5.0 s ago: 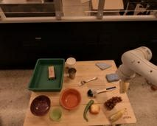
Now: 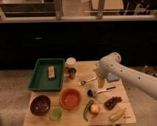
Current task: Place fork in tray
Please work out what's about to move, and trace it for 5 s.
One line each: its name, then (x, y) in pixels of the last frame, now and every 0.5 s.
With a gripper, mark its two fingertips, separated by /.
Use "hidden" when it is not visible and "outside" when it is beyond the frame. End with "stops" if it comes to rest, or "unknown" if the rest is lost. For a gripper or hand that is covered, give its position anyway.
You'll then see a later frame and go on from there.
robot's right gripper: (98, 86)/(92, 71) (96, 86)/(91, 72) (95, 87)/(89, 72) (94, 88)/(89, 74) (94, 89)/(89, 75) (95, 89)/(90, 76) (94, 88)/(89, 74) (93, 87)/(87, 74) (91, 87)/(85, 74) (89, 87)/(82, 74) (88, 87)/(82, 74)

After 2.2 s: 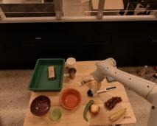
silver fork: (87, 81) (87, 81) (87, 81) (87, 81) (87, 81) (87, 81) (87, 81) (87, 80) (87, 79) (87, 78) (87, 76)
robot's right gripper: (94, 89)/(89, 75) (94, 89)/(89, 75) (94, 87)/(88, 74) (92, 87)/(86, 74) (90, 87)/(84, 74) (89, 87)/(82, 74) (88, 87)/(81, 74) (87, 88)/(81, 75) (87, 88)/(81, 76) (86, 86)/(82, 78) (85, 82)/(84, 81)

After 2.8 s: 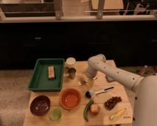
silver fork: (87, 81) (87, 80) (87, 79) (87, 78) (87, 77) (87, 76) (87, 75) (86, 73) (86, 72) (86, 71) (86, 70)
robot's right gripper: (88, 87)/(82, 74) (87, 87)/(81, 75) (87, 88)/(81, 76) (87, 88)/(81, 77) (85, 84)/(83, 80) (85, 82)/(84, 81) (84, 82)/(84, 81) (86, 80)/(86, 79) (86, 77)/(85, 76) (84, 74)/(84, 74) (82, 72)/(82, 71)

